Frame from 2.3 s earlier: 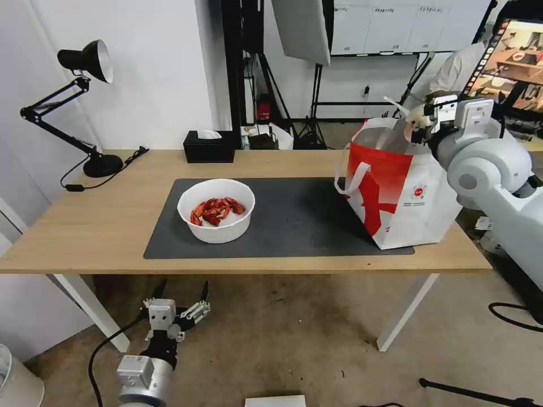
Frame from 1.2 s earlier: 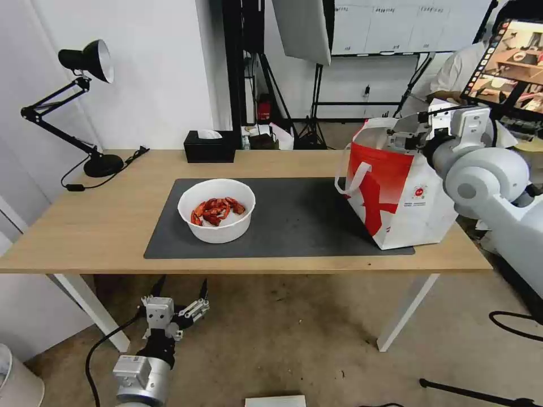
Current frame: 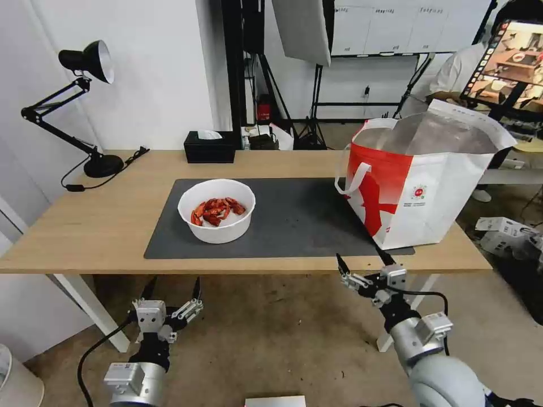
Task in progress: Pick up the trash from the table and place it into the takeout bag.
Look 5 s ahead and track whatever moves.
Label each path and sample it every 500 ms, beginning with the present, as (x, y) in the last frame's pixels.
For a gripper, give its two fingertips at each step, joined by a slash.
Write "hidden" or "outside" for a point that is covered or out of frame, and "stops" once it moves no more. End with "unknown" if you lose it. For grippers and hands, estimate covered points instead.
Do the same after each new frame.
robot's left gripper: (154, 279)/(199, 279) (154, 281)/(199, 281) (155, 282)/(200, 282) (155, 279)/(199, 279) (128, 233)/(172, 230) (118, 205)/(158, 199) (131, 214)/(162, 199) (142, 200)/(168, 181) (157, 203)/(183, 185) (171, 206)/(198, 191) (168, 210)/(196, 197)
robot's right gripper: (377, 247)/(338, 254) (373, 259)/(336, 265) stops

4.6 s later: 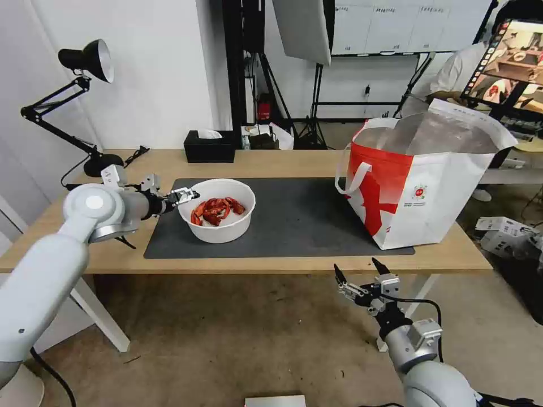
white bowl with crayfish shells: (216, 210) (216, 210) (216, 210) (217, 211) (217, 204) (217, 169) (257, 127) (347, 77) (379, 101) (409, 122) (418, 141)
robot's left gripper: (172, 207)/(199, 193) (169, 210)/(197, 198) (178, 210)/(196, 202) (187, 208)/(188, 207) (188, 193)/(188, 193) (178, 151)/(178, 151) (219, 119)/(219, 119) (303, 60)/(303, 60) (353, 80)/(353, 80) (374, 96)/(374, 96) (381, 125)/(382, 125)

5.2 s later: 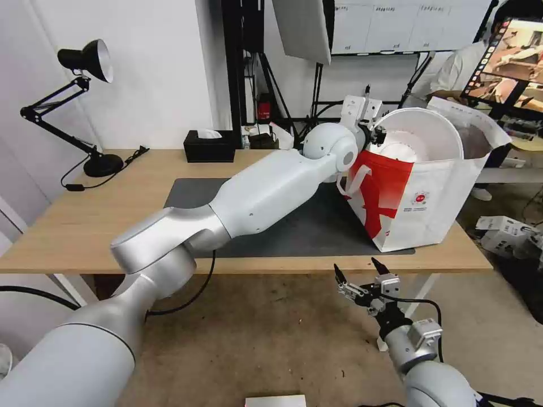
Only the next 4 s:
white bowl with crayfish shells: (416, 148) (408, 157) (401, 166) (395, 173) (392, 172) stops
robot's left gripper: (380, 127)/(380, 127) (380, 134)/(380, 134) (374, 134)/(386, 137) (372, 119)/(407, 124) (310, 112)/(348, 117) (215, 145)/(251, 151) (150, 196)/(191, 199) (147, 267)/(188, 267) (148, 283)/(188, 280)

